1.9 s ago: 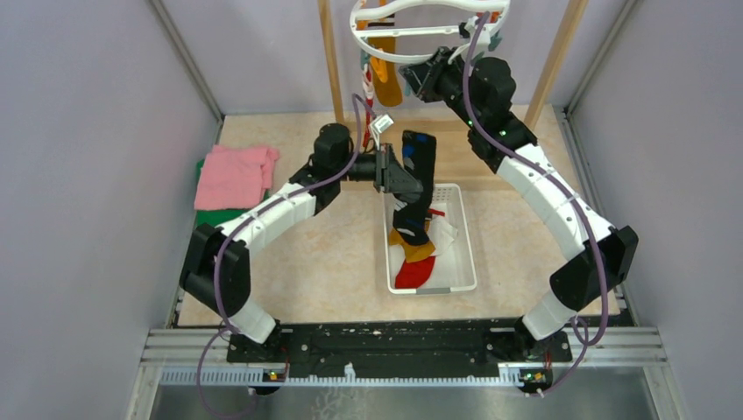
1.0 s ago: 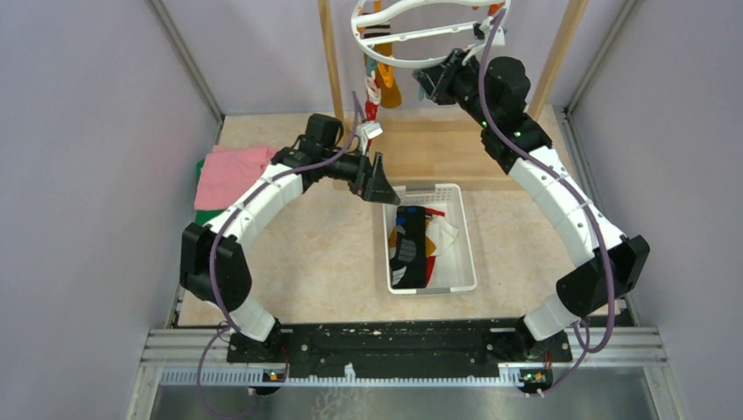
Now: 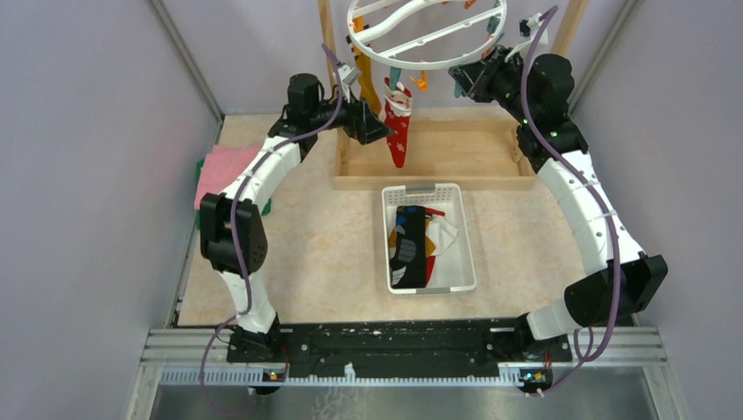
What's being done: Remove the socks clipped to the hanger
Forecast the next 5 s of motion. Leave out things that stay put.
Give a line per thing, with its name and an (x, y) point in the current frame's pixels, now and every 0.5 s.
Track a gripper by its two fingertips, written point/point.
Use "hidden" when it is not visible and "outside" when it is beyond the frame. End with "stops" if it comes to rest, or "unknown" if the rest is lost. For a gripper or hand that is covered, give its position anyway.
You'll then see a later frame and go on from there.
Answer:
red Santa sock: (397, 122) (398, 118) (397, 125) (415, 136) (418, 138) (428, 134) (428, 143) (431, 147) (432, 149) (432, 149) (428, 177)
mustard sock with striped cuff: (366, 80) (363, 84) (364, 87) (361, 93) (364, 103) stops
robot's left gripper: (378, 118)/(393, 131) (402, 113)/(410, 131) (402, 129)/(402, 129) (427, 143)/(427, 144) (431, 147)/(431, 147) (417, 144)/(422, 152) (413, 150)/(416, 158) (423, 160)/(423, 160) stops
robot's right gripper: (455, 69)/(457, 70) (456, 69)/(459, 69) (451, 67)/(471, 71) (438, 118)/(457, 119) (413, 120)/(422, 121) (421, 116)/(421, 116) (423, 124)/(423, 124) (420, 123)/(427, 126) (411, 88)/(422, 92) (413, 73)/(418, 75) (418, 68)/(420, 68)

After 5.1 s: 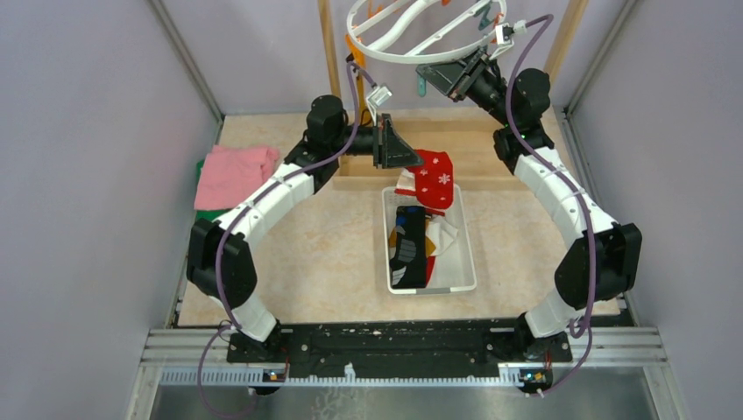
red Santa sock: (430, 181) (436, 210) (443, 239) (446, 253) stops
mustard sock with striped cuff: (361, 101) (371, 108) (382, 116) (379, 116) (358, 105) (359, 103) (369, 107) (387, 118) (401, 135) (400, 144) (396, 145)
robot's left gripper: (424, 161)/(424, 161) (428, 208)/(436, 222) (399, 203)/(411, 222) (358, 162)/(373, 173) (352, 148)/(368, 159) (305, 138)/(324, 146) (300, 151)/(317, 157) (329, 149)/(342, 158) (373, 155)/(380, 165) (381, 153)/(387, 166) (392, 153)/(397, 167)
robot's right gripper: (419, 68)/(420, 68) (425, 70)/(427, 71) (456, 64)/(459, 65) (472, 53)/(483, 58) (419, 134)/(443, 133) (357, 125)/(380, 115) (362, 103)/(362, 103) (388, 106)/(388, 106) (415, 128)/(415, 128) (395, 149)/(395, 148) (394, 144)/(394, 144)

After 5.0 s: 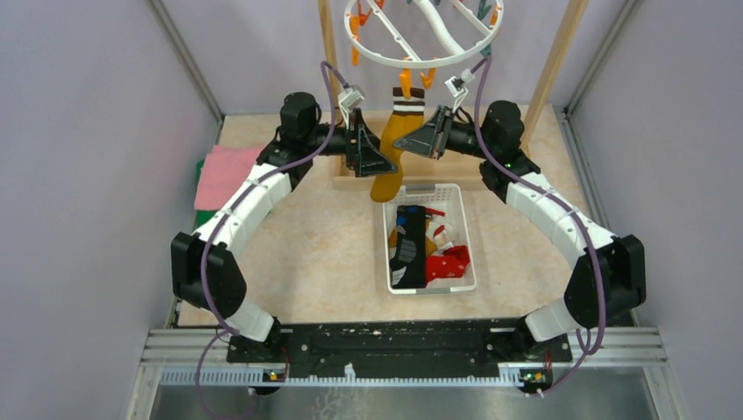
robot's left gripper: (393, 153)/(398, 167) (401, 162)/(401, 162) (402, 164)/(402, 164) (403, 165)/(403, 165) (403, 165)/(403, 165) (406, 166)/(406, 166) (409, 169)/(409, 169) stops
robot's right gripper: (394, 143)/(394, 143) (392, 143)/(398, 141) (398, 111)/(415, 102) (390, 88)/(405, 82) (400, 115)/(414, 110) (402, 98)/(416, 90) (398, 84)/(406, 80) (401, 75)/(406, 69) (405, 86)/(408, 82) (406, 80)/(409, 76) (404, 69)/(404, 65)

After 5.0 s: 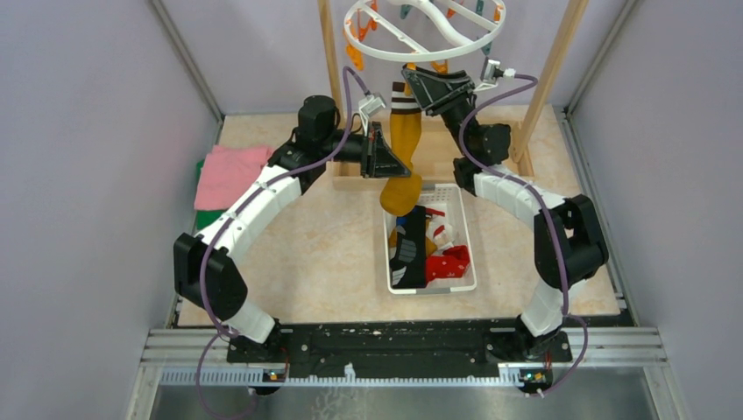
mustard sock with striped cuff: (403, 150) (401, 153) (407, 181) (416, 210) (426, 232) (432, 238) stops
robot's left gripper: (411, 172)/(411, 172) (410, 173)/(410, 173) (412, 196)/(412, 196) (423, 215)/(423, 215) (432, 227)/(441, 240) (365, 171)/(379, 180) (320, 181)/(341, 196) (291, 173)/(319, 185) (277, 197)/(305, 201) (282, 202)/(309, 208) (282, 205)/(310, 212)
robot's right gripper: (403, 69)/(404, 65) (402, 69)/(402, 68) (406, 74)/(411, 73) (432, 149)/(450, 150) (460, 179)/(488, 186) (444, 203)/(452, 205) (437, 237)/(438, 238) (446, 172)/(475, 180) (509, 196)/(542, 211) (519, 205)/(552, 219) (518, 200)/(551, 213)

